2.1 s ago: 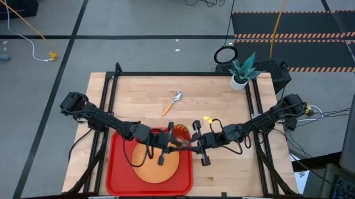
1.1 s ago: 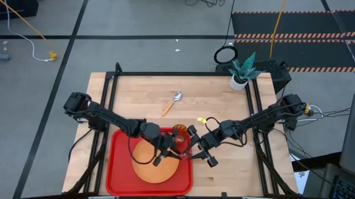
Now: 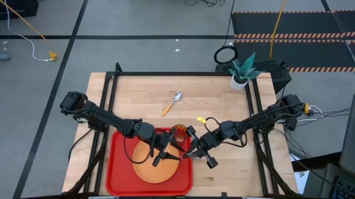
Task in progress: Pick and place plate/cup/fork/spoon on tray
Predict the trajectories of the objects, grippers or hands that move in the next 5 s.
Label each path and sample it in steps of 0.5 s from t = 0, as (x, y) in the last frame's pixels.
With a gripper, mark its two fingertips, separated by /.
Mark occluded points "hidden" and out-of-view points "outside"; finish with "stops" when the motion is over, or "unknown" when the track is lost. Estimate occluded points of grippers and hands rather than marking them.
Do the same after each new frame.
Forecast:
fork with pink handle: (189, 156) (188, 147) (185, 144) (182, 150) (180, 161) (180, 161) (179, 162) (179, 162) (178, 161) (177, 153) (180, 143)
robot's left gripper: (184, 153)/(181, 161) (180, 141)/(179, 151) (182, 140)/(182, 144) (177, 159)/(177, 160) (178, 164)/(178, 165) (178, 163)/(178, 164) (178, 163)/(177, 164) (177, 166)/(176, 167) (183, 155)/(180, 161) (183, 145)/(182, 153) (187, 136)/(187, 144)
robot's right gripper: (183, 157)/(183, 157) (178, 145)/(178, 145) (180, 140)/(180, 140) (185, 160)/(182, 155) (188, 167)/(183, 161) (185, 164)/(184, 163) (182, 169)/(179, 165) (178, 170)/(176, 168) (178, 167)/(177, 166) (175, 150)/(175, 150) (180, 137)/(180, 137)

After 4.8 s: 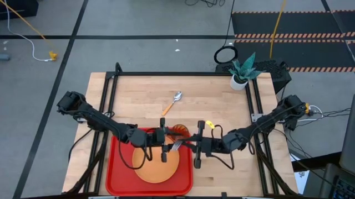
fork with pink handle: (178, 144) (182, 142) (181, 142) (180, 147) (178, 154) (176, 158) (176, 158) (176, 159) (178, 158) (177, 155) (174, 162)
robot's left gripper: (184, 136)/(184, 144) (188, 131)/(190, 139) (191, 138)/(191, 141) (189, 149)/(188, 150) (184, 157)/(183, 158) (182, 160)/(181, 161) (181, 161)/(180, 162) (183, 157)/(180, 162) (186, 152)/(183, 157) (185, 154)/(185, 156) (177, 166)/(177, 167)
robot's right gripper: (178, 141)/(178, 141) (182, 137)/(182, 137) (181, 139)/(181, 139) (182, 151)/(181, 148) (185, 160)/(181, 153) (179, 163)/(176, 158) (177, 161)/(177, 161) (178, 161)/(177, 161) (176, 156)/(176, 156) (176, 154)/(176, 154) (183, 167)/(180, 163)

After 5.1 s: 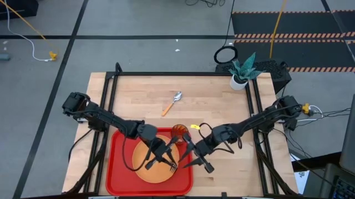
fork with pink handle: (173, 165) (174, 165) (174, 166) (170, 170) (166, 169) (163, 173) (157, 178) (141, 169) (124, 156) (124, 153) (125, 152)
robot's left gripper: (177, 167)/(176, 168) (175, 167)/(175, 168) (173, 167)/(172, 168) (170, 169)/(169, 170) (163, 171)/(162, 172) (158, 175)/(158, 176) (146, 186)/(146, 187) (134, 180)/(135, 180) (124, 164)/(125, 164) (122, 162)/(122, 162) (121, 158)/(122, 159)
robot's right gripper: (182, 168)/(179, 163) (180, 167)/(176, 161) (180, 166)/(177, 161) (185, 170)/(181, 164) (187, 173)/(183, 165) (185, 166)/(184, 157) (189, 177)/(188, 168) (191, 174)/(190, 166) stops

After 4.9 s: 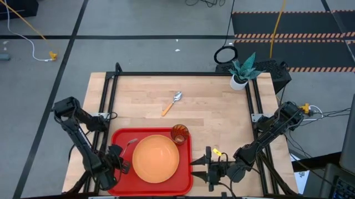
fork with pink handle: (125, 151) (126, 152) (126, 152) (127, 153) (127, 154) (129, 155) (131, 157) stops
robot's left gripper: (121, 159)/(122, 160) (122, 159)/(125, 160) (120, 154)/(123, 156) (122, 149)/(125, 151) (125, 152)/(127, 153) (129, 155)/(129, 156) (131, 157)/(131, 157) (129, 159)/(130, 160) (129, 168)/(129, 169) (130, 170)/(130, 170) (127, 164)/(127, 165)
robot's right gripper: (190, 173)/(189, 164) (190, 173)/(190, 165) (189, 171)/(188, 162) (187, 166)/(187, 158) (187, 159)/(187, 151) (187, 157)/(187, 150) (187, 157)/(187, 150) (186, 157)/(187, 149) (186, 157)/(186, 149) (186, 155)/(186, 148) (183, 148)/(184, 140)

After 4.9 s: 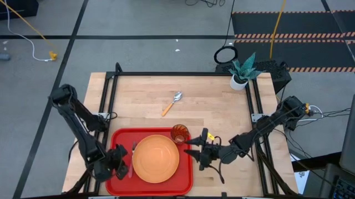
robot's left gripper: (128, 168)/(128, 168) (131, 139)/(131, 140) (136, 119)/(136, 119) (139, 104)/(142, 107) (143, 87)/(148, 91) (149, 84)/(153, 87) (163, 91)/(167, 95) (160, 92)/(163, 96) (163, 92)/(166, 96) stops
robot's right gripper: (184, 150)/(184, 142) (181, 123)/(183, 115) (182, 104)/(184, 96) (186, 96)/(188, 89) (190, 95)/(193, 89) (186, 95)/(188, 89) (181, 97)/(183, 93) (180, 97)/(182, 93) (176, 97)/(179, 94) stops

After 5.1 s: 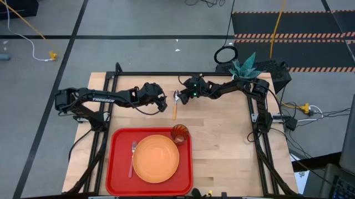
robot's left gripper: (163, 93)/(166, 97) (165, 93)/(168, 96) (167, 93)/(170, 97) (169, 96)/(172, 100) (171, 92)/(175, 96) (178, 92)/(182, 95) (173, 97)/(177, 100) (173, 102)/(178, 104) (173, 103)/(178, 105) (173, 103)/(175, 105) (173, 104)/(174, 105)
robot's right gripper: (177, 95)/(180, 92) (176, 96)/(180, 93) (177, 97)/(179, 95) (180, 103)/(182, 101) (191, 100)/(192, 98) (200, 101)/(201, 99) (198, 99)/(200, 96) stops

